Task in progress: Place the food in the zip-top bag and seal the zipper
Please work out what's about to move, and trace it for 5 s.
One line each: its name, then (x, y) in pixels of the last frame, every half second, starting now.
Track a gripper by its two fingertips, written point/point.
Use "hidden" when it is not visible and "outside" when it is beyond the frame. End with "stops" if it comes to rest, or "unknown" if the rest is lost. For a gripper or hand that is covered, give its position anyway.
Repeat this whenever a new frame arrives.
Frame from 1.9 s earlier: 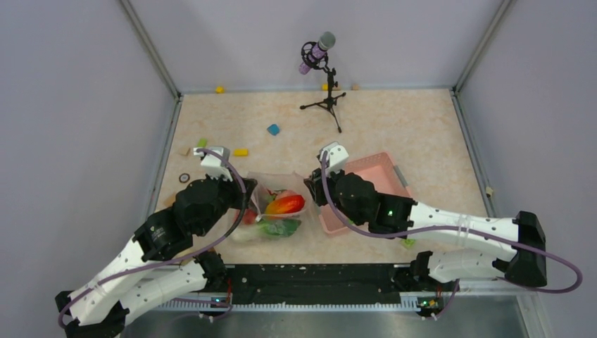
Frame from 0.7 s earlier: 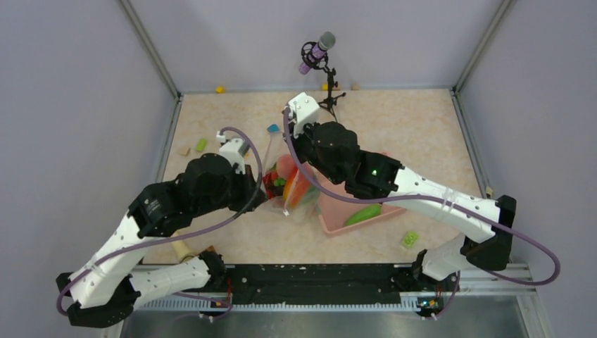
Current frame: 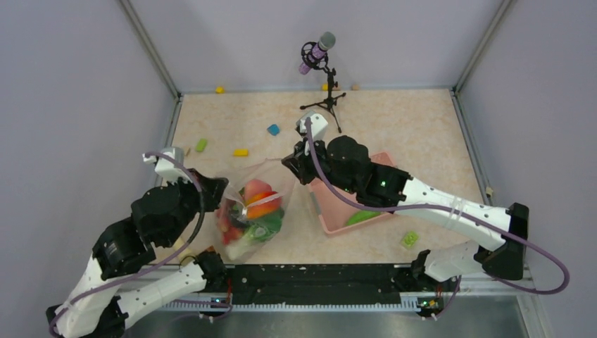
clear zip-top bag of toy food: (254, 209) (265, 207) (277, 206) (281, 207) stops
green chili pepper: (364, 215) (364, 215) (364, 215) (364, 215) (364, 215) (364, 215) (364, 215) (364, 215) (364, 215) (352, 216) (344, 216)
left gripper: (228, 181)/(225, 186) (243, 182)/(241, 187) (258, 184)/(256, 188) (265, 186)/(263, 191) stops
right gripper: (283, 161)/(285, 163) (293, 174)/(301, 184) (303, 187)/(317, 204) (317, 184)/(327, 197) (325, 184)/(332, 194) (329, 188)/(341, 201) (344, 193)/(361, 203) (358, 198)/(374, 201) (357, 201)/(377, 205) (344, 204)/(366, 208) (340, 200)/(362, 203)

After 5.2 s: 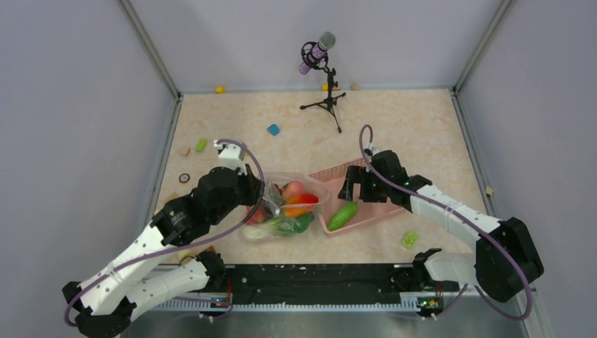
green chili pepper: (342, 216) (342, 217) (342, 217) (341, 216) (343, 210) (351, 191) (357, 170) (322, 162) (291, 176) (273, 189) (268, 191)
right gripper: (340, 197)/(363, 201) (338, 208)/(357, 209) (337, 211)/(353, 212) (337, 206)/(351, 208) (341, 197)/(354, 201) (351, 180)/(361, 191) (359, 161)/(367, 180) (327, 152)/(330, 171) (300, 162)/(291, 177) (282, 175)/(268, 189) (277, 179)/(266, 193)

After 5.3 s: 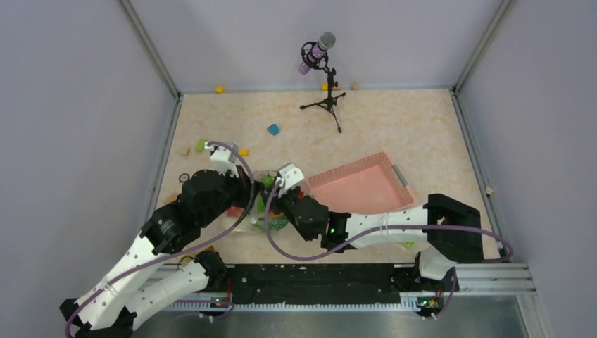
clear zip-top bag of toy food: (267, 203) (267, 202) (268, 202) (270, 202) (272, 202) (271, 204) (274, 206) (299, 195) (320, 187) (321, 190) (319, 194)
green chili pepper: (265, 193) (266, 198) (267, 201) (270, 200) (270, 199) (274, 204) (279, 211) (306, 201) (331, 191) (335, 195) (335, 200)
pink plastic basket: (362, 194) (362, 194) (362, 194) (362, 194) (362, 194) (362, 194) (362, 194) (377, 191) (394, 189) stops
left gripper: (262, 186)/(260, 190) (264, 186)/(262, 190) (265, 186)/(263, 190) (265, 186)/(263, 190) (266, 186)/(264, 190) (273, 190)/(271, 195) (283, 193)/(273, 209) (290, 195)/(274, 217) (302, 197)/(299, 222) (316, 199)/(329, 232) (324, 200)/(338, 232)
right gripper: (274, 181)/(264, 195) (278, 185)/(265, 200) (282, 185)/(265, 202) (290, 182)/(278, 192) (309, 194)/(314, 212) (302, 192)/(313, 209) (302, 181)/(308, 188) (334, 169)/(337, 173) (354, 167)/(357, 171) (356, 177)/(360, 180) (355, 187)/(359, 190)

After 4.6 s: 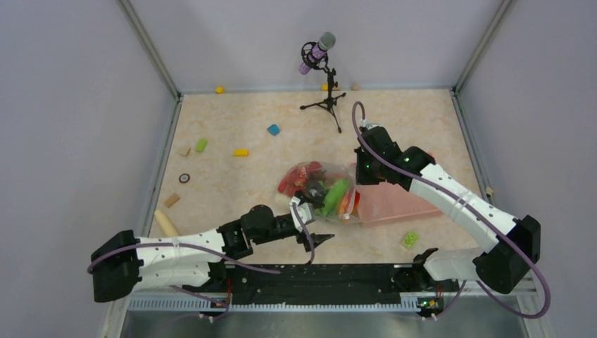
clear zip-top bag of toy food: (320, 191) (319, 195) (318, 195) (328, 196) (329, 203) (326, 208) (325, 212) (323, 215) (321, 216) (323, 219) (328, 228)
green chili pepper: (335, 197) (335, 202) (333, 201) (336, 197) (328, 201) (322, 206) (319, 208) (317, 211) (316, 212) (313, 215) (314, 221)
left gripper: (320, 201)/(335, 235) (326, 200)/(339, 231) (328, 211)/(335, 221) (327, 205)/(331, 211) (312, 204)/(313, 210) (303, 206)/(304, 211) (303, 207)/(304, 212) (302, 207)/(303, 213) (294, 203)/(305, 218) (283, 202)/(297, 222) (289, 195)/(302, 216)
right gripper: (356, 180)/(360, 183) (355, 189)/(358, 192) (354, 189)/(357, 192) (351, 178)/(363, 190) (352, 173)/(353, 197) (340, 179)/(335, 206) (323, 187)/(322, 211) (307, 196)/(309, 216) (310, 201)/(313, 208) (310, 203)/(313, 206) (307, 205)/(311, 208)

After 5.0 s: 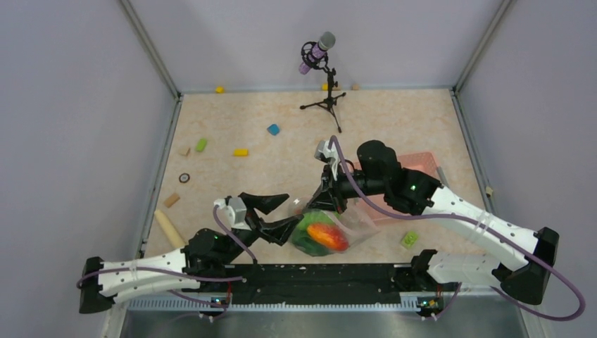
green chili pepper: (314, 221) (312, 222) (312, 222) (312, 223) (312, 223) (315, 224) (314, 218) (311, 209) stops
left gripper: (289, 195)/(302, 216) (290, 191)/(300, 206) (297, 197)/(302, 207) (298, 201)/(301, 208) (301, 205)/(303, 208) (303, 206)/(305, 209) (302, 198)/(303, 202) (300, 187)/(302, 191) (302, 190)/(304, 193) stops
right gripper: (307, 205)/(311, 208) (306, 206)/(310, 209) (306, 207)/(310, 209) (307, 207)/(310, 210) (307, 207)/(311, 210) (309, 201)/(310, 212) (308, 184)/(307, 204) (304, 165)/(303, 194) (301, 176)/(304, 198) (300, 183)/(306, 197) (301, 190)/(306, 198)

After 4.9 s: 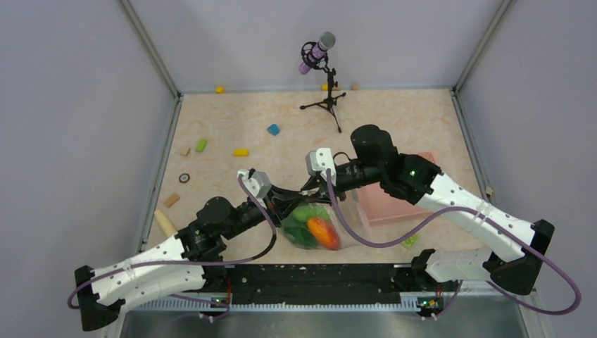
clear zip-top bag of toy food: (320, 222) (319, 224) (316, 222) (312, 219) (308, 216) (305, 213) (305, 215) (307, 219) (305, 216) (302, 213) (299, 209)
green chili pepper: (312, 213) (312, 215) (309, 213) (306, 210) (302, 207) (299, 204) (298, 205) (300, 210) (299, 207) (297, 204) (295, 201)
left gripper: (305, 193)/(307, 196) (302, 195)/(303, 198) (297, 192)/(298, 195) (292, 189)/(293, 192) (287, 185)/(288, 188) (281, 182)/(283, 184) (284, 184)/(286, 187) (289, 190)/(291, 193) (286, 187)/(288, 190) (281, 184)/(283, 186) (277, 180)/(279, 183)
right gripper: (301, 190)/(306, 198) (300, 191)/(304, 196) (303, 191)/(306, 196) (308, 191)/(311, 196) (313, 191)/(315, 195) (318, 191)/(319, 195) (320, 189)/(315, 201) (312, 189)/(308, 207) (310, 191)/(307, 204) (309, 192)/(308, 201) (309, 193)/(308, 198)

